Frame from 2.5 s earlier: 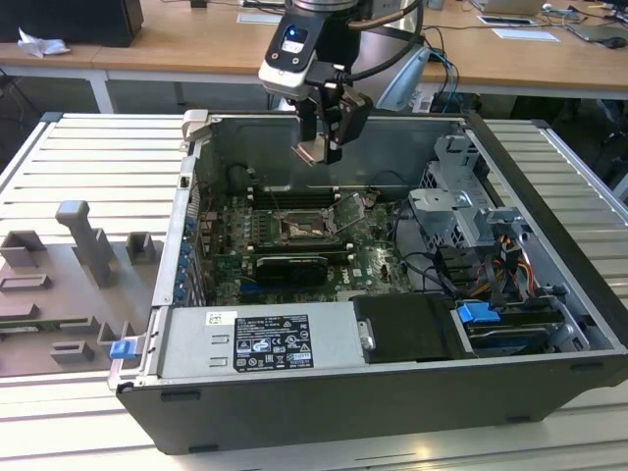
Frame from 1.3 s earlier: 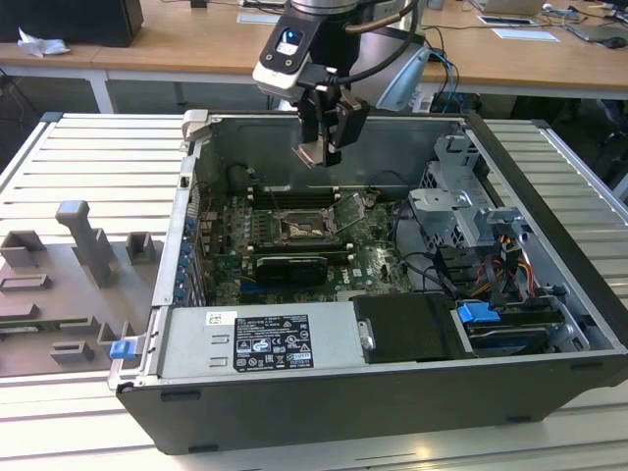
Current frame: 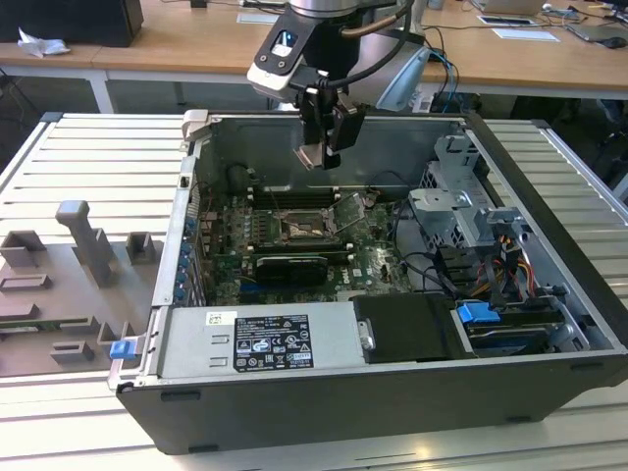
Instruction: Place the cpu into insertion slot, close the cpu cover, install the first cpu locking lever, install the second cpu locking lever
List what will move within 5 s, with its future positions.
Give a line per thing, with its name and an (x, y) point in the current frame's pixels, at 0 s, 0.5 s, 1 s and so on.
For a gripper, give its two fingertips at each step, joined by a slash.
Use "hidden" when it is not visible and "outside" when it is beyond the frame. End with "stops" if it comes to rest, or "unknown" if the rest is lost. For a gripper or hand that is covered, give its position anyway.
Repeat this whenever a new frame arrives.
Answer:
silver CPU chip: (315, 155) (315, 156) (315, 157) (314, 159) (314, 160) (314, 161) (314, 163) (313, 165) (313, 168) stops
gripper: (329, 170)/(313, 150) (329, 171)/(314, 151) (328, 172)/(314, 151) (328, 174)/(314, 153) (328, 175)/(314, 154) (327, 177)/(314, 156) (327, 178)/(314, 157) (326, 180)/(314, 159) (325, 183)/(316, 162) (324, 186)/(316, 165) (324, 189)/(316, 168)

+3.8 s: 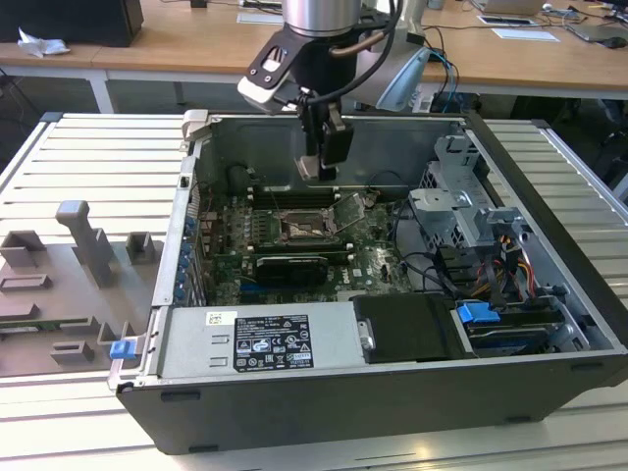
silver CPU chip: (313, 167) (313, 169) (313, 171) (313, 174) (313, 176) (313, 178) (313, 180) (312, 182) (312, 187) (312, 192) (312, 194)
gripper: (325, 182)/(315, 161) (325, 185)/(316, 164) (324, 188)/(316, 167) (324, 190)/(316, 168) (323, 192)/(316, 170) (323, 193)/(316, 172) (323, 194)/(316, 173) (322, 196)/(317, 175) (321, 202)/(317, 181) (321, 207)/(316, 186) (321, 209)/(316, 187)

